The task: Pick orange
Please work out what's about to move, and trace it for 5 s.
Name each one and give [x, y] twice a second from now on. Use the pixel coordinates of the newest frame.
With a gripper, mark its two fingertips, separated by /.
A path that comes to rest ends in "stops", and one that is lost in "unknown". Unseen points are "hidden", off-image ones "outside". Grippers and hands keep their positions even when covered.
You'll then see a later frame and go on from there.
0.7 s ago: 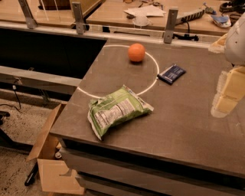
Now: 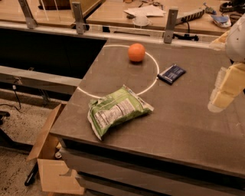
robot gripper: [214, 109]/[211, 46] [208, 98]/[220, 44] [199, 85]/[220, 39] [191, 76]/[216, 35] [185, 75]/[210, 38] [168, 76]/[193, 42] [153, 74]/[180, 45] [142, 71]/[170, 46] [134, 70]/[160, 47] [128, 68]/[154, 46] [126, 64]/[151, 45]

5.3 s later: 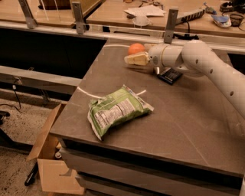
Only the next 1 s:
orange: [137, 53] [137, 51] [140, 45]
robot gripper: [127, 60]/[145, 46] [129, 56]/[140, 46] [132, 50]/[143, 40]

